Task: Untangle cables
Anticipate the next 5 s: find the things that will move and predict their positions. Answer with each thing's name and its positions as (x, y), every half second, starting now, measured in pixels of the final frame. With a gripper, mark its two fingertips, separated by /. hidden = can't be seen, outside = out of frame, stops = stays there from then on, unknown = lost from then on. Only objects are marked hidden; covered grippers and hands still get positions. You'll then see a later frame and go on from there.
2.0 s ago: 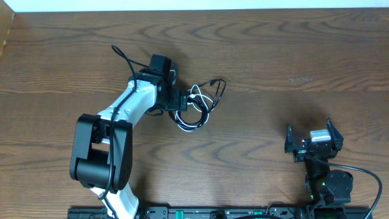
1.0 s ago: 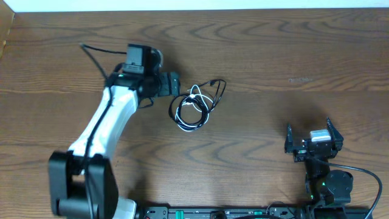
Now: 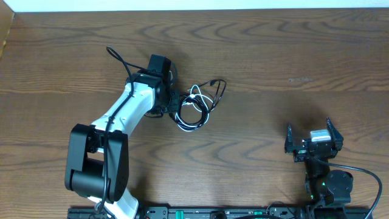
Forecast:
robot's left gripper: (165, 108)/(176, 107) (164, 105)/(177, 104) (165, 104)/(177, 103) (165, 103)/(177, 102) (165, 102)/(177, 101) (165, 103)/(177, 102) (165, 103)/(177, 102) (171, 101)/(172, 101) (170, 102)/(175, 101) (177, 104)/(190, 103) (179, 103)/(192, 102)
robot's right gripper: (288, 125)/(324, 120) (288, 125)/(324, 120) (288, 125)/(324, 120) (288, 125)/(324, 120) (288, 125)/(324, 120) (288, 125)/(324, 120) (285, 125)/(320, 118) (278, 129)/(312, 118) (282, 109)/(318, 95) (248, 104)/(265, 86) (239, 91)/(247, 93)

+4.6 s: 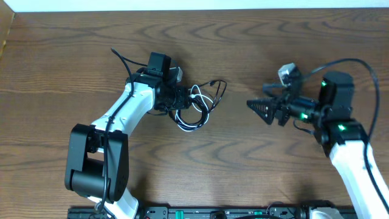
black cable: (196, 106) (196, 106) (197, 106) (198, 105) (198, 105) (199, 105) (202, 106) (203, 103) (203, 101) (203, 97) (204, 94)
robot's left gripper: (178, 104)/(191, 103) (179, 103)/(192, 102) (178, 103)/(192, 102) (179, 102)/(191, 101) (179, 102)/(191, 101) (182, 99)/(193, 98) (165, 103)/(180, 101) (175, 111)/(176, 111) (181, 92)/(182, 92) (197, 84)/(198, 84) (207, 78)/(207, 78)
robot's right gripper: (248, 101)/(258, 91) (235, 91)/(245, 95) (221, 84)/(234, 88) (222, 88)/(227, 89) (224, 89)/(224, 89) (220, 86)/(220, 86) (225, 87)/(225, 87) (224, 88)/(224, 88) (221, 89)/(229, 91) (220, 93)/(229, 95) (208, 105)/(215, 105)

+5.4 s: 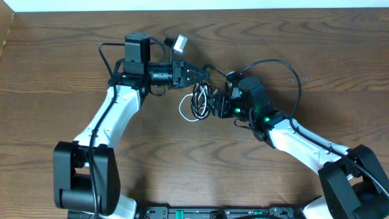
black cable: (204, 94) (202, 88) (208, 82) (213, 81) (212, 82) (211, 88) (205, 91) stops
white cable: (195, 102) (194, 100) (204, 97) (214, 97) (220, 99) (225, 100) stops
robot's left gripper: (209, 74)/(209, 74) (213, 64)/(213, 64) (214, 58)/(214, 58) (192, 51)/(192, 51) (166, 46)/(166, 45) (160, 45)/(160, 45) (166, 63)/(166, 62) (188, 78)/(188, 77) (186, 101)/(188, 99) (164, 118)/(170, 114) (154, 123)/(174, 109)
robot's right gripper: (205, 99)/(217, 99) (200, 95)/(222, 94) (210, 92)/(234, 95) (233, 89)/(256, 96) (240, 91)/(251, 95) (248, 93)/(248, 93) stops

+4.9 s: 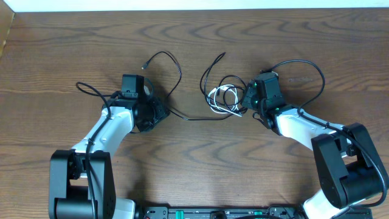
robot's left gripper: (158, 120)/(170, 112) (151, 122)/(172, 107) (150, 120)/(170, 105) (164, 105)/(177, 98) (192, 101)/(206, 98) (196, 105)/(212, 103) (202, 109)/(203, 109) (194, 105)/(201, 104) (202, 109)/(213, 107) (199, 110)/(213, 107) (197, 102)/(212, 99)
robot's right gripper: (248, 93)/(248, 93) (246, 93)/(250, 94) (248, 93)/(248, 93) (236, 100)/(236, 100) (230, 103)/(232, 104) (230, 103)/(233, 104) (229, 102)/(234, 104) (222, 99)/(231, 100) (216, 100)/(228, 101) (216, 99)/(231, 100) (220, 98)/(235, 98)

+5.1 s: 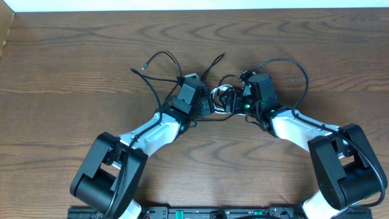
robot's left gripper: (197, 102)/(212, 99) (196, 104)/(209, 102) (195, 105)/(207, 104) stops
robot's right gripper: (220, 97)/(236, 98) (224, 97)/(244, 100) stops

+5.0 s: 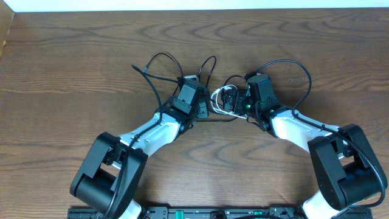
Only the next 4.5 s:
robot's left gripper: (192, 103)/(205, 102) (192, 103)/(205, 102) (192, 103)/(205, 102) (192, 103)/(205, 102) (192, 103)/(205, 102) (192, 103)/(205, 102) (192, 103)/(205, 102) (192, 103)/(205, 102) (194, 103)/(202, 102) (196, 102)/(197, 102)

